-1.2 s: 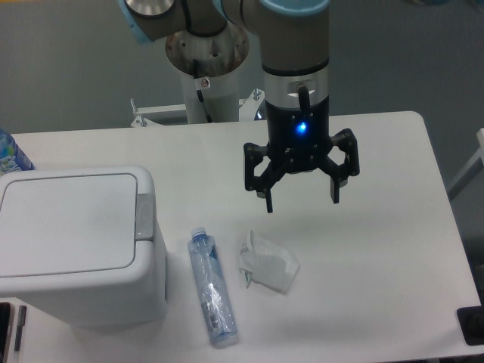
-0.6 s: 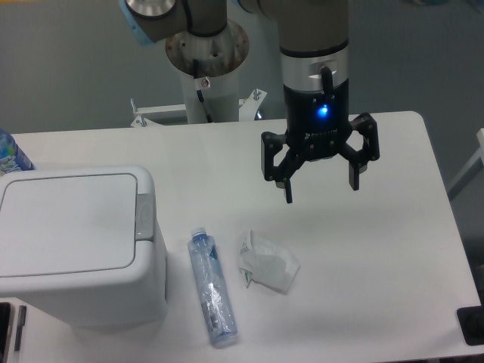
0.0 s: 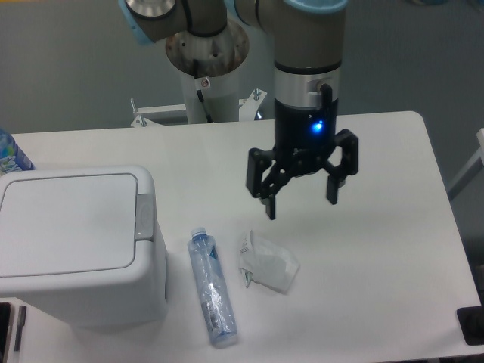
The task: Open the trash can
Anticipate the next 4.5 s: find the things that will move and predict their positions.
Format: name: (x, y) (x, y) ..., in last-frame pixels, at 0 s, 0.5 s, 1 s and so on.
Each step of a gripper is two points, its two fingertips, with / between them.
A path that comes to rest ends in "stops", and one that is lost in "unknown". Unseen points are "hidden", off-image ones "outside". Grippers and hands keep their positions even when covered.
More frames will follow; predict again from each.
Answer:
white trash can lid: (67, 224) (67, 224) (67, 224) (67, 224) (67, 224) (67, 224) (55, 219) (13, 204) (8, 211) (5, 216)
gripper: (331, 201)/(275, 216) (265, 207)/(209, 217) (223, 206)/(166, 213) (210, 208)/(153, 213) (208, 211)/(151, 216) (206, 211)/(151, 216) (206, 212)/(151, 217) (206, 212)/(151, 217) (262, 209)/(201, 218) (374, 187)/(314, 199)

